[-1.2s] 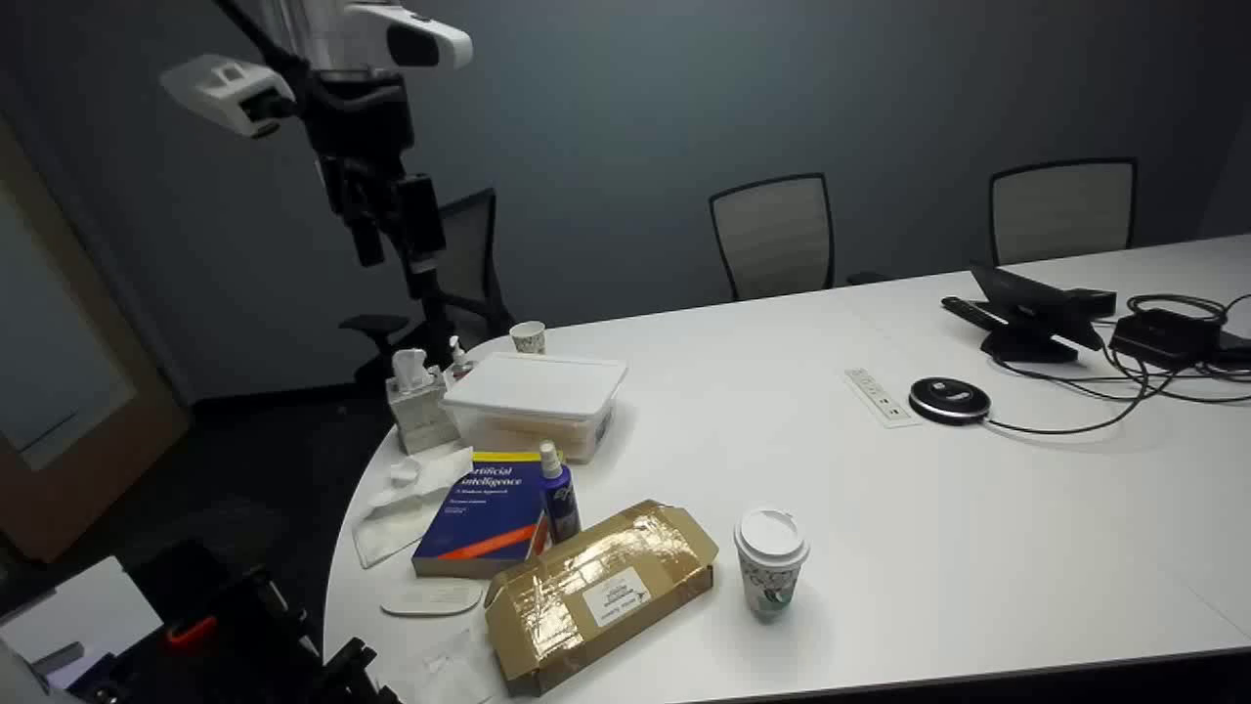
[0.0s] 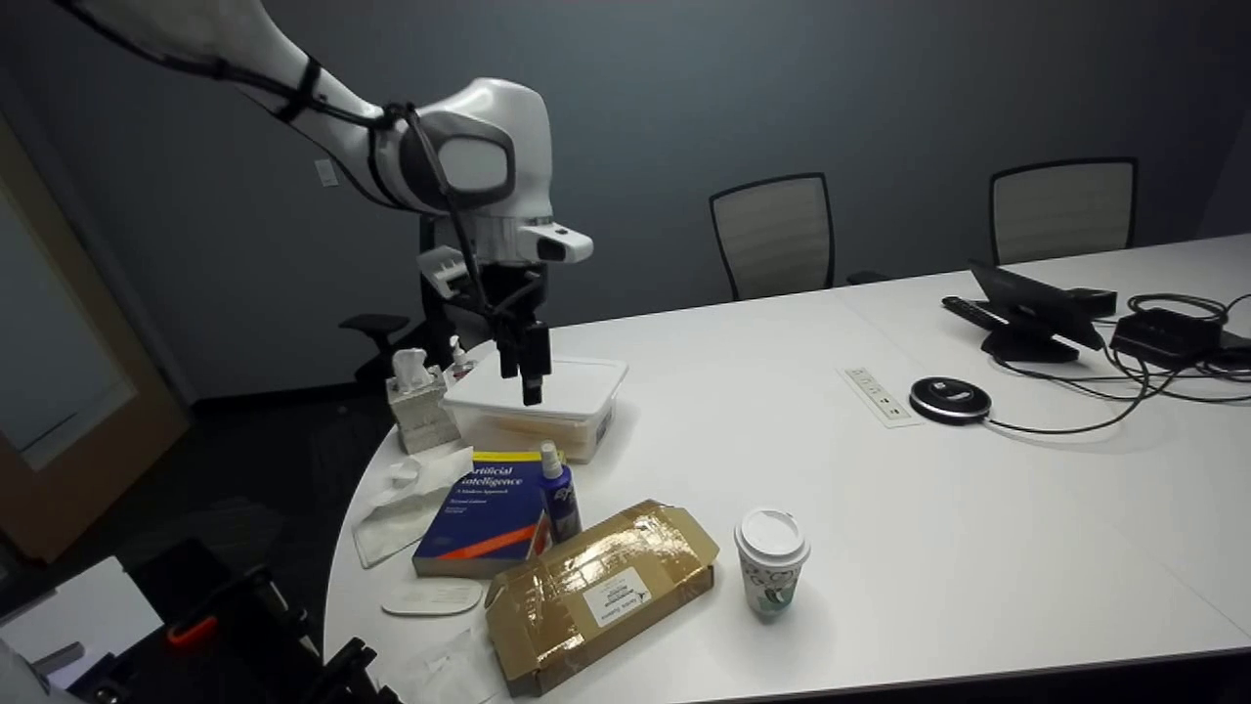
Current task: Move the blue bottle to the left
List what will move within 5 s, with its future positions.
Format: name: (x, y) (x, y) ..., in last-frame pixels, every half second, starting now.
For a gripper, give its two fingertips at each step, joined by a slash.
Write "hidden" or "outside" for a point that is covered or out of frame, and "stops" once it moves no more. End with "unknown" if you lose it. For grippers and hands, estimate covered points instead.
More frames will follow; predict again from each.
blue spray bottle: (559, 497) (559, 497) (559, 497) (559, 497) (559, 497) (560, 493) (560, 466) (520, 399) (477, 368) (448, 363) (439, 367)
gripper: (533, 402)/(511, 377) (562, 452)/(545, 425) (562, 465)/(547, 436) (555, 474)/(541, 445) (550, 475)/(543, 461) (550, 473)/(545, 463) (553, 438)/(548, 429) (509, 365)/(502, 359) (466, 333)/(456, 329) (435, 329)/(423, 326) (434, 334)/(422, 331)

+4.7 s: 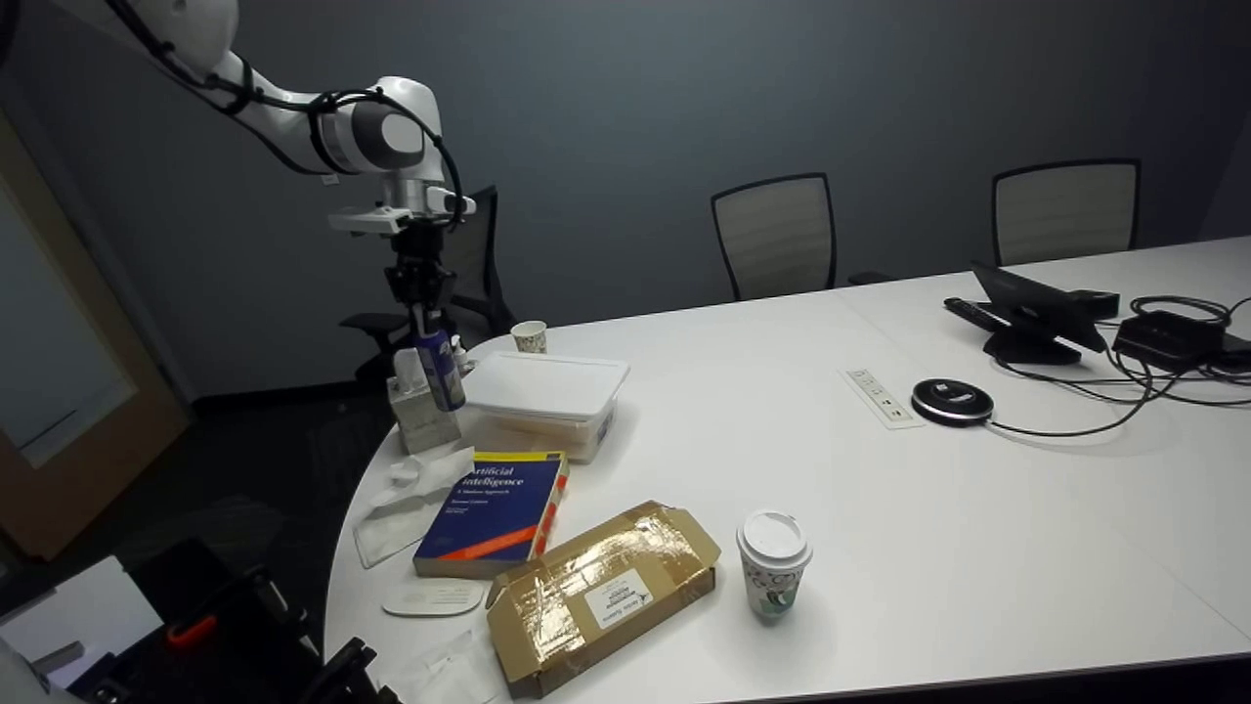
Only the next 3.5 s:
blue spray bottle: (438, 364) (440, 369) (417, 382) (391, 395) (394, 420) stops
gripper: (432, 332)/(420, 330) (434, 336)/(421, 333) (409, 348)/(397, 347) (384, 364)/(371, 363) (388, 398)/(376, 397) (393, 402)/(381, 401) (407, 396)/(379, 394) (421, 362)/(386, 357)

